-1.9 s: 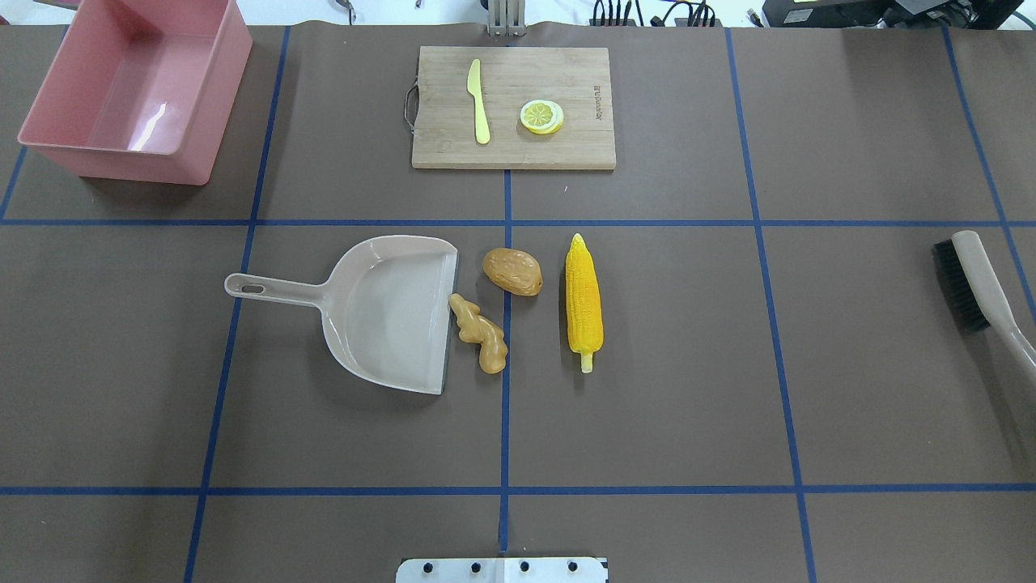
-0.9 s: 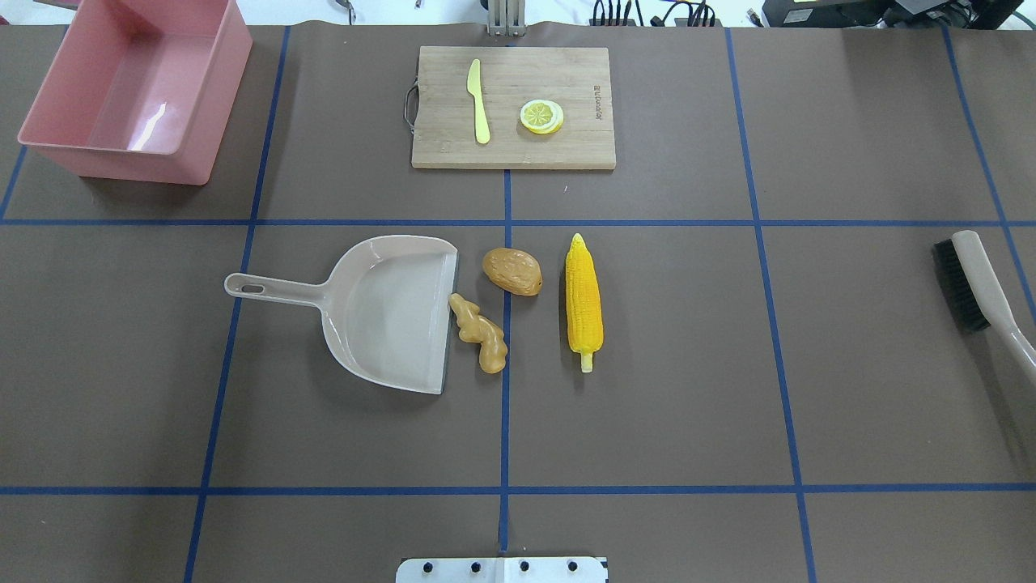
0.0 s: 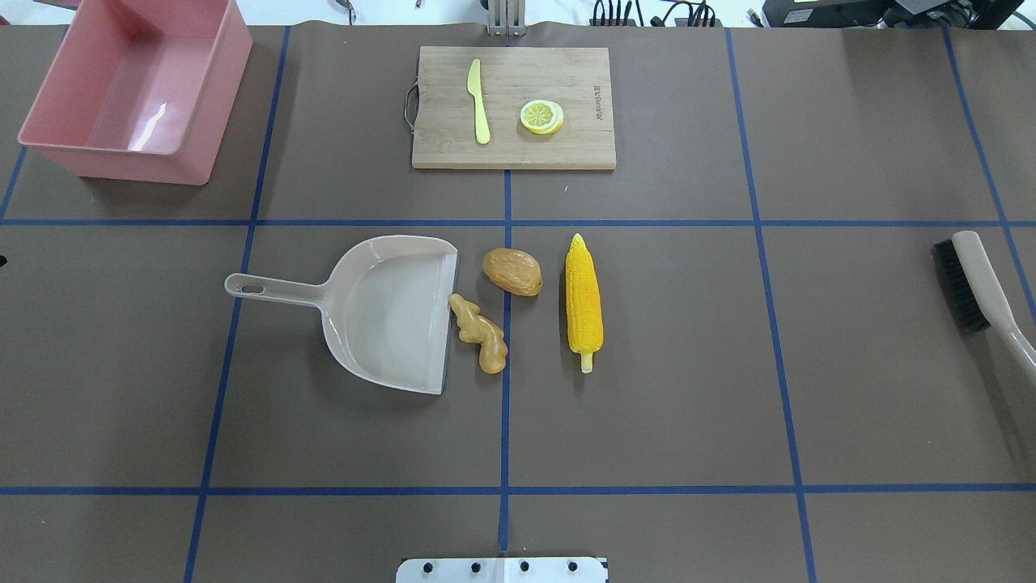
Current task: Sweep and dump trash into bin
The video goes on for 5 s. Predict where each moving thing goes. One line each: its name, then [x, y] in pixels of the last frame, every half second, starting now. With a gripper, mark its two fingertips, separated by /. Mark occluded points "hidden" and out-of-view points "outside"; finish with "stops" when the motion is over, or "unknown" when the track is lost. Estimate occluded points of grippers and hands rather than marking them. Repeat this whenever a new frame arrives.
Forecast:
hand brush with black bristles: [984, 303] [984, 303] [984, 303] [984, 303] [984, 303] [984, 303] [984, 303] [984, 303] [984, 303] [984, 301] [984, 267]
robot's left gripper: outside/[8, 269] [89, 228]/[102, 287] [127, 225]/[140, 286] [139, 234]/[151, 295] [185, 229]/[193, 291] [245, 257]/[244, 317] [249, 259]/[244, 322] [257, 261]/[252, 323] [265, 260]/[260, 321] stops
robot's right gripper: outside [992, 217]/outside [982, 329]/outside [996, 392]/outside [992, 408]/outside [1003, 415]/outside [1005, 403]/outside [1001, 380]/outside [1002, 373]/outside [1004, 368]/[1026, 365] [1005, 340]/[1021, 337]

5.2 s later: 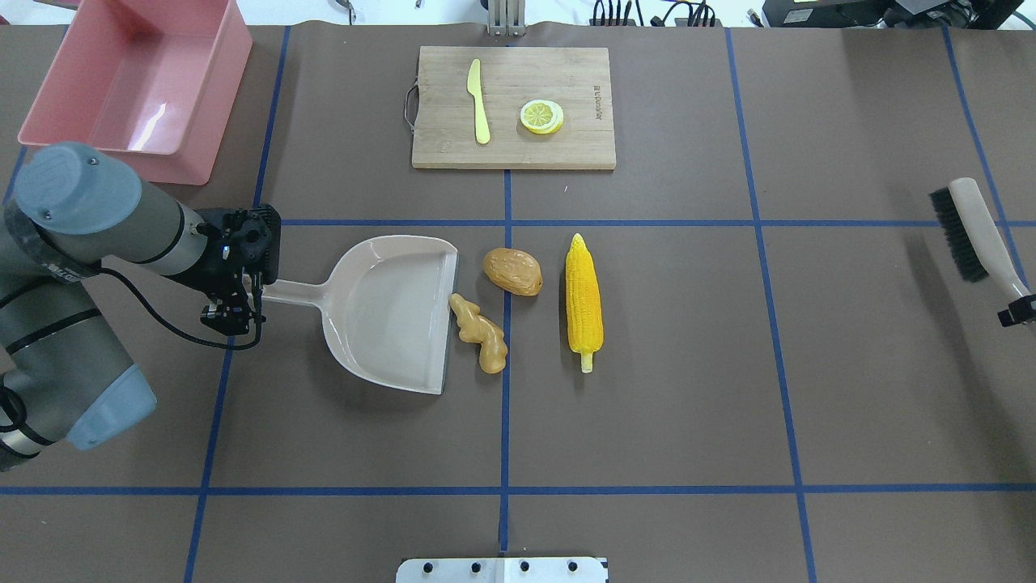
hand brush with black bristles: [984, 254] [930, 184] [831, 168] [738, 216] [678, 259] [648, 296] [620, 320] [583, 313] [545, 308] [507, 320] [468, 335]
yellow corn cob: [583, 301] [583, 301] [583, 301] [583, 301] [583, 301] [583, 301] [582, 301] [548, 301] [515, 302] [475, 307] [435, 314]
brown potato: [512, 270] [512, 270] [512, 270] [512, 270] [512, 270] [512, 270] [512, 270] [505, 271] [481, 271] [444, 268] [409, 270]
ginger root: [479, 332] [479, 332] [479, 332] [479, 332] [479, 332] [479, 332] [479, 332] [479, 332] [475, 333] [437, 337] [397, 340]
robot's left gripper: [269, 262]/[266, 321] [268, 263]/[264, 322] [268, 264]/[264, 322] [268, 264]/[264, 322] [266, 265]/[262, 325] [261, 269]/[258, 328] [257, 270]/[253, 329] [255, 271]/[251, 330] [253, 271]/[249, 330] [245, 280]/[239, 339] [243, 279]/[238, 338]
robot's right gripper: [999, 322]/[1015, 319] [943, 245]/[961, 242] [837, 237]/[855, 232] [738, 280]/[756, 276] [676, 318]/[694, 316] [642, 361]/[660, 360] [616, 378]/[634, 377] [579, 369]/[596, 368] [537, 366]/[554, 365] [494, 378]/[511, 378] [450, 397]/[467, 397]

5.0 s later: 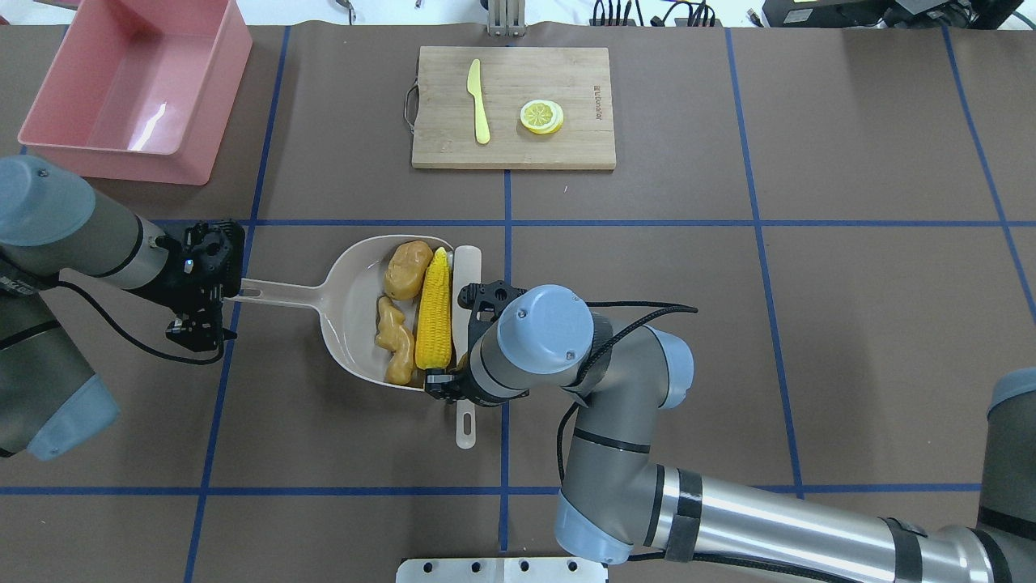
beige dustpan: [372, 309] [371, 309] [371, 309] [371, 309] [371, 309] [371, 309] [371, 301] [370, 292] [368, 288] [367, 285] [364, 278]
hand brush with black bristles: [466, 335] [433, 339] [418, 341] [434, 339] [451, 336] [491, 317] [584, 267] [680, 233] [764, 223] [847, 212] [899, 219]
yellow corn cob: [434, 314] [401, 318] [382, 322] [400, 322] [414, 323] [414, 323] [418, 307] [419, 291] [418, 287] [417, 284] [415, 276]
brown potato: [408, 270] [378, 274] [374, 274] [374, 274] [374, 274] [374, 274] [374, 263] [372, 253] [368, 251] [364, 249] [360, 243]
ginger root: [395, 340] [366, 337] [364, 335] [364, 335] [364, 335] [364, 335] [369, 322] [373, 310] [372, 307] [371, 304] [369, 298]
robot's left gripper: [243, 279]/[238, 338] [244, 275]/[239, 335] [247, 275]/[242, 334] [249, 267]/[245, 327] [259, 261]/[256, 320] [266, 273]/[264, 316] [267, 297]/[267, 300] [267, 298]/[267, 301] [270, 303]/[270, 305] [268, 301]/[268, 303] [259, 295]/[259, 297]
robot's right gripper: [448, 397]/[465, 398] [406, 402]/[424, 404] [388, 405]/[406, 408] [406, 402]/[424, 405] [423, 402]/[441, 405] [455, 388]/[474, 391] [572, 338]/[593, 341] [654, 293]/[675, 296] [734, 260]/[755, 261] [842, 269]/[863, 269] [923, 307]/[943, 305]

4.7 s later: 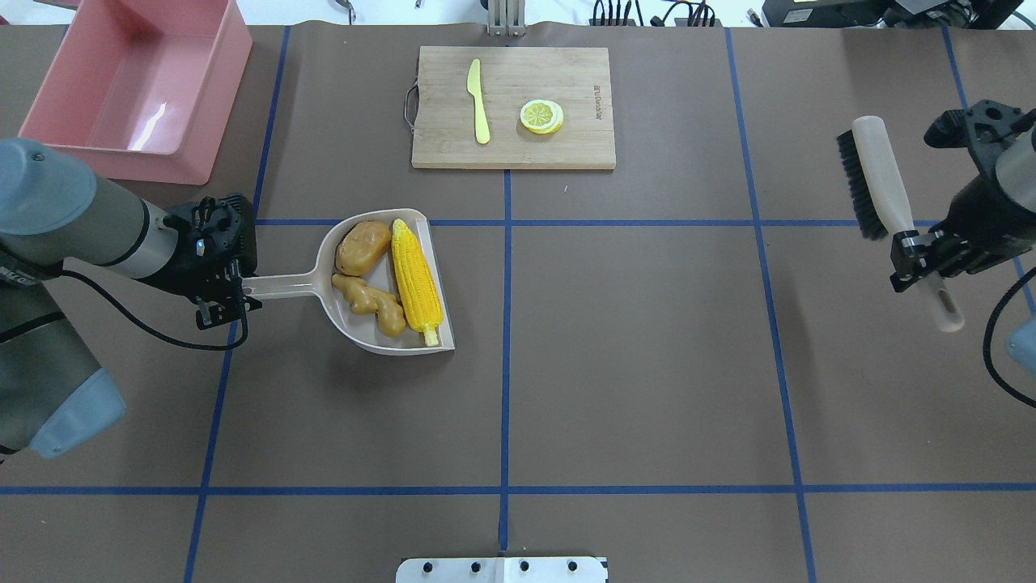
beige dustpan: [366, 283] [363, 273] [359, 263] [355, 251] [247, 145] [136, 94] [54, 78] [47, 81] [39, 83] [66, 80] [216, 154]
hand brush with black bristles: [889, 207] [910, 231] [931, 254] [952, 277] [965, 290] [970, 297] stops
yellow corn cob: [416, 282] [413, 270] [411, 259] [406, 246] [299, 130] [178, 71] [99, 49] [132, 43] [165, 38] [178, 36] [178, 36]
brown potato: [363, 248] [358, 238] [353, 228] [346, 217] [239, 114] [115, 64] [33, 55] [69, 78] [105, 101] [126, 115] [128, 117]
ginger root: [371, 303] [368, 294] [365, 284] [361, 274] [271, 169] [156, 112] [76, 93] [107, 104] [138, 115] [148, 137] hidden
robot's left gripper: [262, 297]/[262, 299] [257, 295]/[257, 297] [259, 291]/[259, 293] [244, 271]/[245, 273] [150, 188]/[151, 190] outside outside outside outside outside [69, 139]/[69, 141]
robot's right gripper: [891, 287]/[911, 285] [941, 325]/[960, 324] [951, 340]/[969, 339] [958, 349]/[976, 347] [972, 362]/[989, 361] [977, 368]/[993, 367] [976, 371]/[993, 369] [975, 373]/[992, 372] [972, 374]/[992, 373] [955, 366]/[1010, 361] [954, 316]/[1010, 313]

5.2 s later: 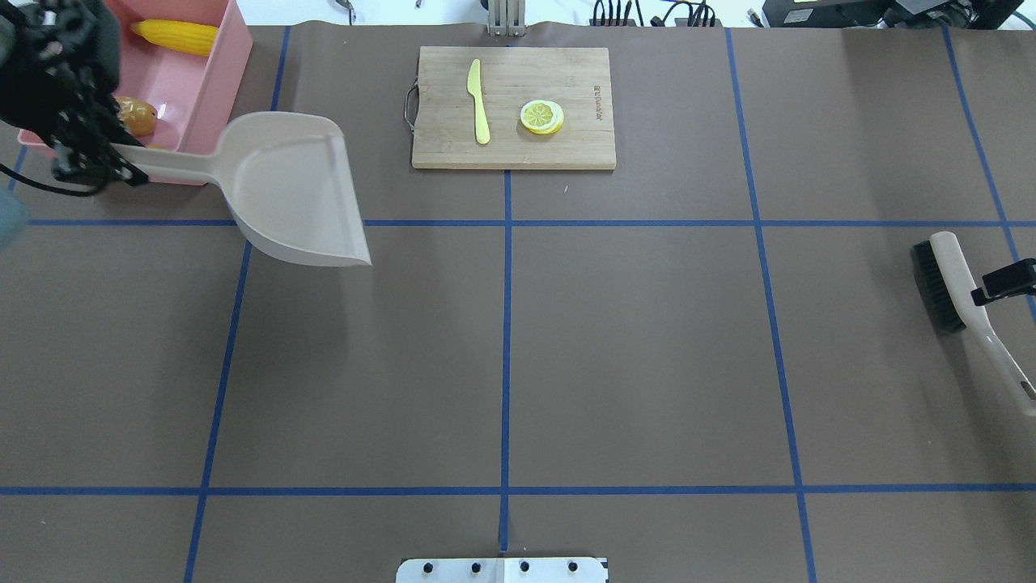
beige dustpan: [272, 185] [357, 253] [383, 289] [397, 314] stops
robot's left gripper: [142, 171]/[142, 173] [258, 237]/[258, 239] [285, 262]/[284, 264] [297, 281]/[296, 284] [306, 272]/[299, 296] [250, 202]/[241, 265] [11, 143]/[48, 190] outside outside stops
robot's right gripper: [970, 301]/[1028, 298] [1029, 258]/outside outside outside outside outside outside outside stops

